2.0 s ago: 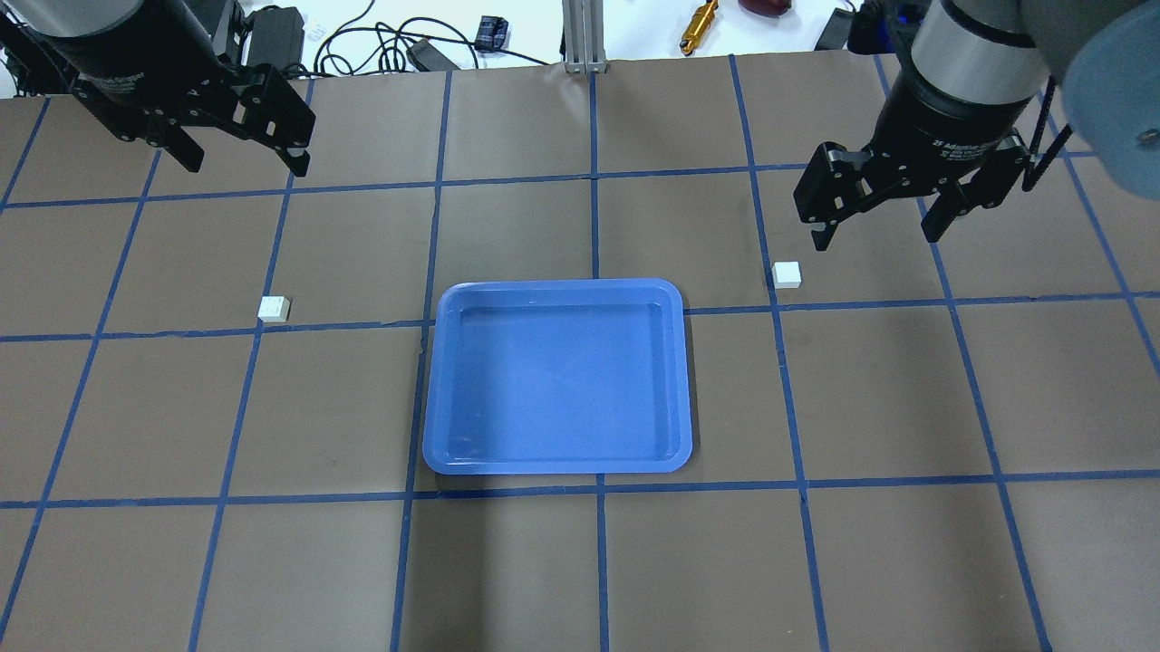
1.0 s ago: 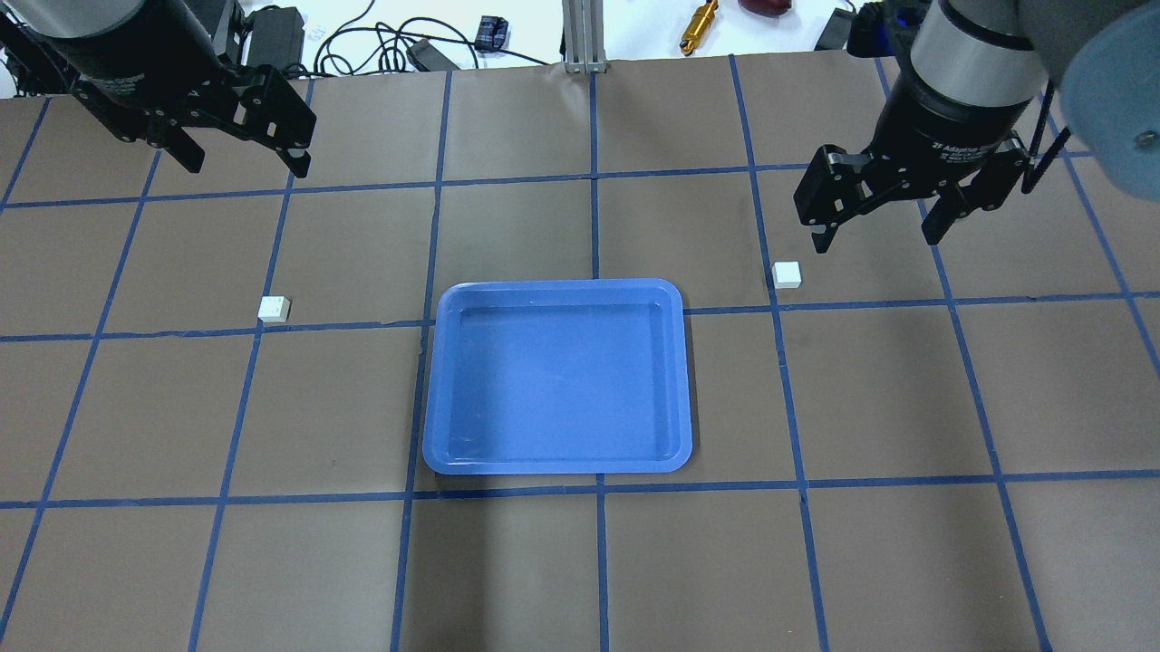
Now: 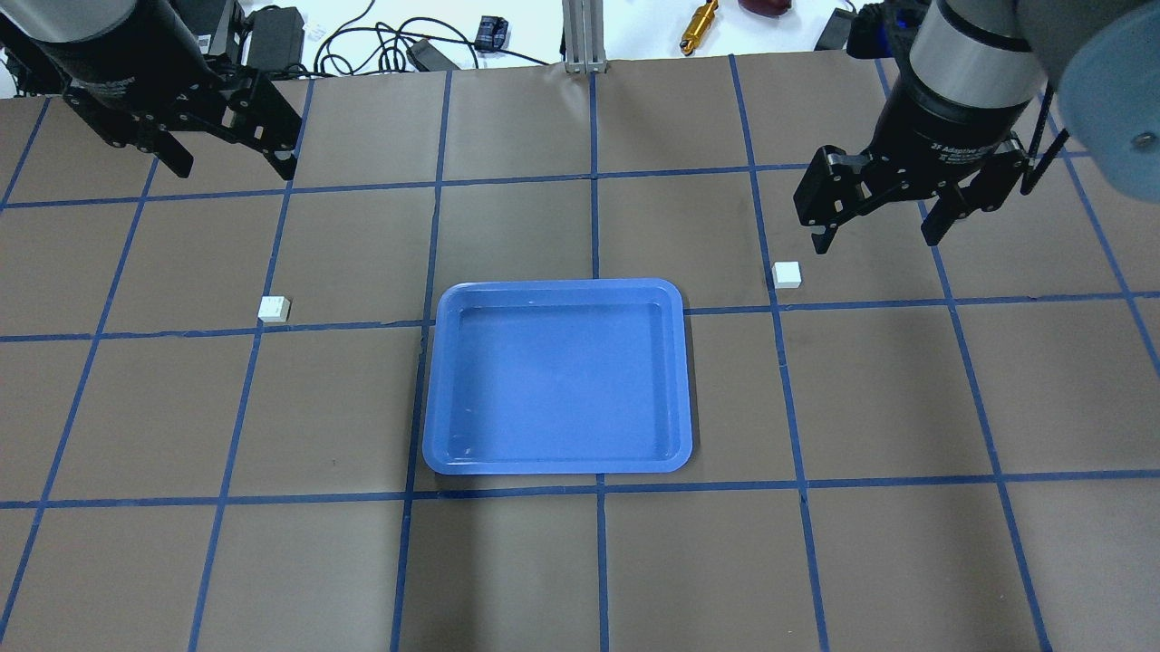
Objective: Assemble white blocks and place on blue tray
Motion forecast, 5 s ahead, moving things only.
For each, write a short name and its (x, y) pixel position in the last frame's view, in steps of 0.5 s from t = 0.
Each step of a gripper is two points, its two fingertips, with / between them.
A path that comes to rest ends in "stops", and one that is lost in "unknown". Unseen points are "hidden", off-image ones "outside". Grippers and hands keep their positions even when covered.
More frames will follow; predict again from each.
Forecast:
white block: (274, 310) (274, 310) (274, 310) (274, 310) (274, 310) (274, 310) (274, 310) (274, 309) (274, 303) (309, 283) (385, 269)
robot's left gripper: (194, 171)/(289, 173) (193, 201)/(274, 197) (224, 241)/(292, 235) (230, 264)/(291, 264) (234, 287)/(291, 290) (244, 303)/(300, 305) (252, 307)/(298, 309) (262, 308)/(292, 310) (266, 303)/(288, 304) (287, 284)/(310, 285) (387, 265)/(411, 264)
robot's right gripper: (821, 246)/(922, 239) (820, 247)/(921, 241) (829, 244)/(928, 235) (906, 214)/(989, 197) (916, 189)/(972, 158) (894, 202)/(932, 166) (876, 230)/(903, 191) (855, 256)/(883, 213) (839, 263)/(860, 218) (837, 268)/(840, 213) (834, 272)/(836, 217)

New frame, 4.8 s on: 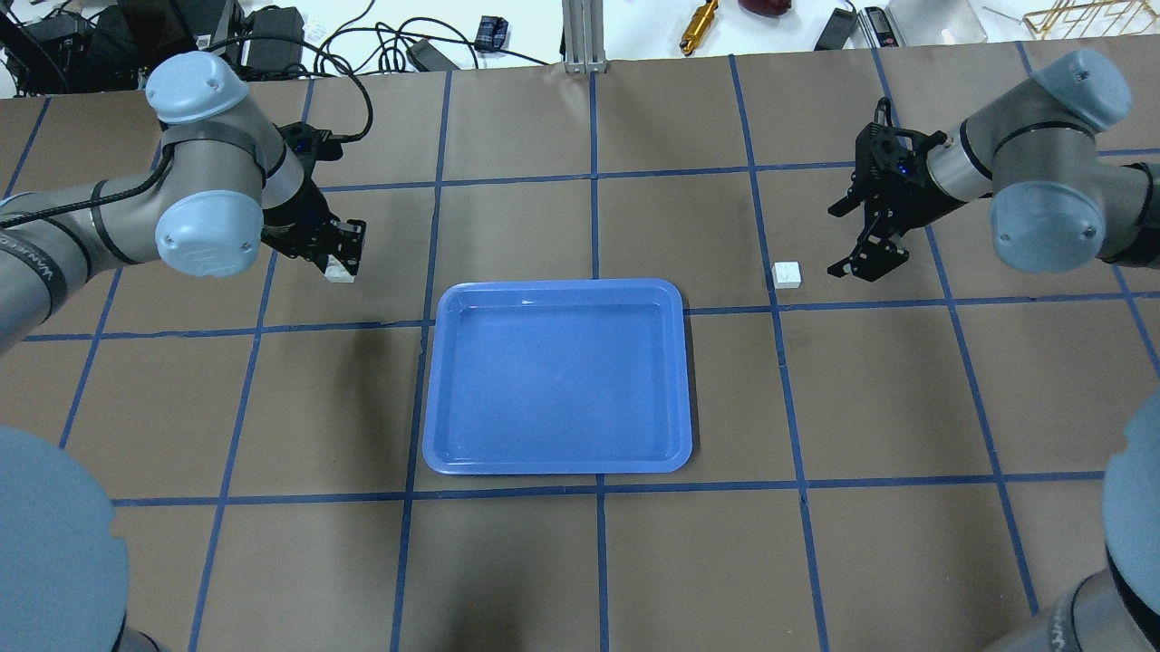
white block: (339, 270) (432, 268) (524, 328) (525, 349) (530, 362) (536, 372) (538, 377) stops
robot's left gripper: (332, 269)/(355, 270) (451, 274)/(476, 274) (515, 328)/(540, 328) (516, 352)/(541, 351) (517, 361)/(542, 359) (526, 372)/(551, 371) (528, 380)/(553, 379) (527, 385)/(554, 383) (514, 384)/(565, 380) (490, 343)/(550, 337) (386, 278)/(459, 271)
robot's right gripper: (832, 270)/(834, 215) (838, 275)/(840, 221) (835, 286)/(835, 234) (839, 293)/(833, 239) (831, 297)/(821, 244) (817, 298)/(806, 245) (803, 300)/(792, 251) (797, 302)/(787, 254) (796, 300)/(787, 260) (792, 290)/(787, 269) (792, 273)/(787, 252)

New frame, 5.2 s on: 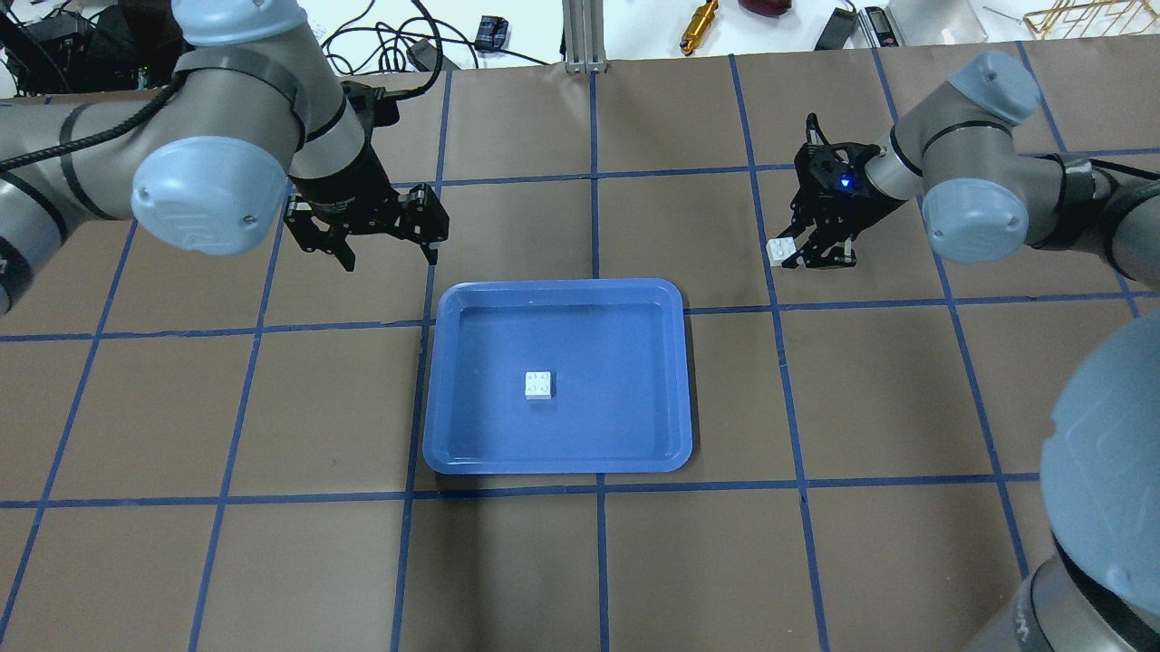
white block: (781, 252) (728, 247) (668, 270) (639, 304) (610, 338) (598, 363) (585, 377) (580, 380) (576, 379) (574, 381) (567, 387)
robot's left gripper: (358, 267)/(433, 261) (323, 272)/(401, 267) (341, 294)/(416, 292) (384, 331)/(443, 332) (429, 356)/(454, 357) (469, 374)/(469, 373) (493, 366)/(493, 366) (506, 370)/(506, 370) (510, 370)/(510, 370) (520, 377)/(520, 377) (522, 384)/(522, 384)
robot's right gripper: (786, 265)/(782, 244) (733, 259)/(731, 237) (669, 284)/(665, 261) (626, 324)/(624, 301) (613, 356)/(613, 333) (601, 379)/(602, 355) (589, 390)/(591, 366) (582, 393)/(584, 369) (579, 390)/(581, 366) (578, 392)/(580, 368) (570, 402)/(571, 378)

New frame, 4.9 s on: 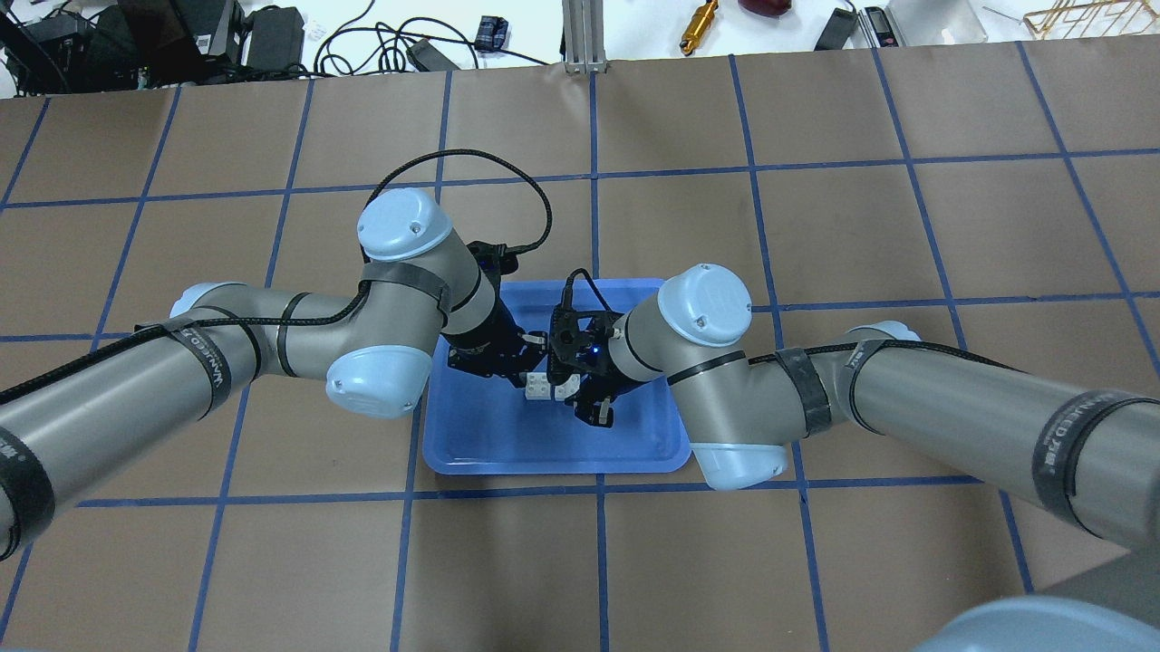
robot's left gripper: (522, 382)/(522, 382) (521, 386)/(521, 386) (521, 386)/(522, 386) (523, 387)/(523, 387) (523, 387)/(523, 387) (525, 386)/(525, 385) (521, 373)/(521, 373) (476, 319)/(476, 319) (351, 244)/(386, 241) (214, 190)/(305, 179) (205, 174)/(302, 164)
robot's right gripper: (570, 400)/(572, 376) (568, 404)/(570, 380) (566, 406)/(569, 382) (565, 408)/(568, 383) (566, 419)/(572, 371) (567, 410)/(575, 357) (590, 368)/(614, 310) (654, 296)/(703, 255) (736, 240)/(812, 219) (790, 271)/(882, 257) (817, 265)/(912, 257)

